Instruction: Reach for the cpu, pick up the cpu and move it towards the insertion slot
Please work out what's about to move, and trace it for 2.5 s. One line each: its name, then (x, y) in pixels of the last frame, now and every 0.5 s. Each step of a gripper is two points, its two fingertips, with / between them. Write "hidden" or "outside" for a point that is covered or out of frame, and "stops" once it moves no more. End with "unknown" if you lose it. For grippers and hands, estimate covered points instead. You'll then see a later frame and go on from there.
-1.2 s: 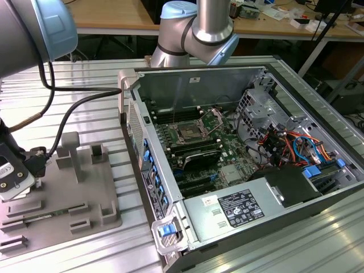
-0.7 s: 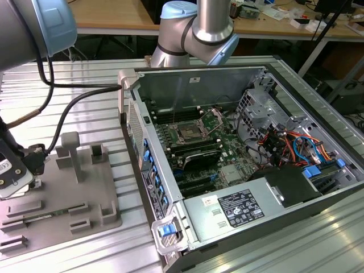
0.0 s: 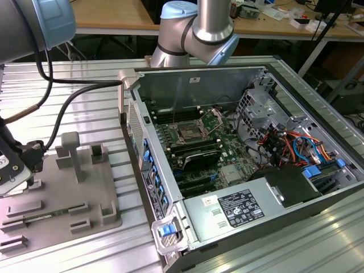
square silver CPU chip: (15, 187) (14, 183) (12, 181) (12, 180) stops
gripper: (30, 187)/(2, 194) (29, 185)/(0, 192) (27, 182)/outside (27, 182)/outside stops

